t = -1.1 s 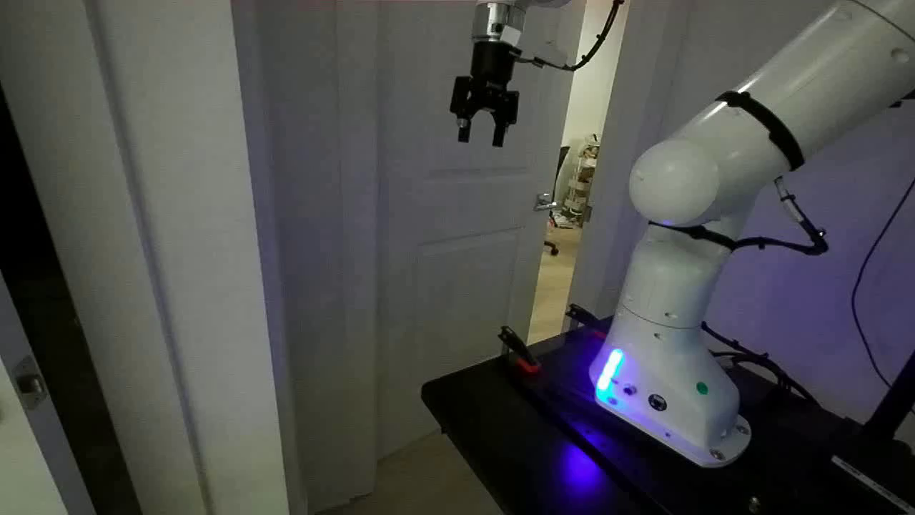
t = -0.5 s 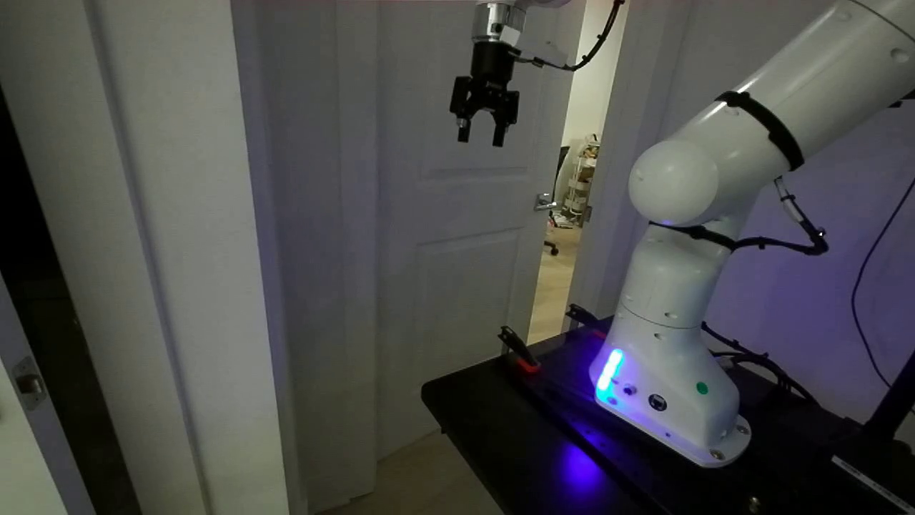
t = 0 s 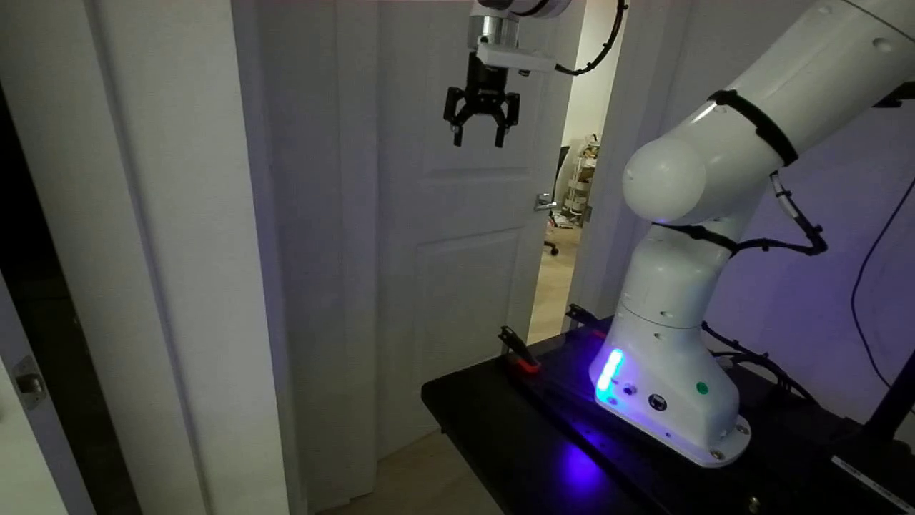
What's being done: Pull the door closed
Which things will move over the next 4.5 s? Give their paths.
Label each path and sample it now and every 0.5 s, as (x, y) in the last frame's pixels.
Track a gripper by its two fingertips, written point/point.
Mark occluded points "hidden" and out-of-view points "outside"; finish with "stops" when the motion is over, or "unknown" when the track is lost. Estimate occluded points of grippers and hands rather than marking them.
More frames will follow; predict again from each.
gripper: (495, 146)/(458, 145) (507, 160)/(469, 161) (526, 166)/(492, 167) (541, 172)/(515, 170) (545, 181)/(524, 177) (546, 188)/(528, 184) (549, 194)/(531, 188) (548, 203)/(530, 195) (547, 212)/(530, 203) (546, 215)/(536, 209)

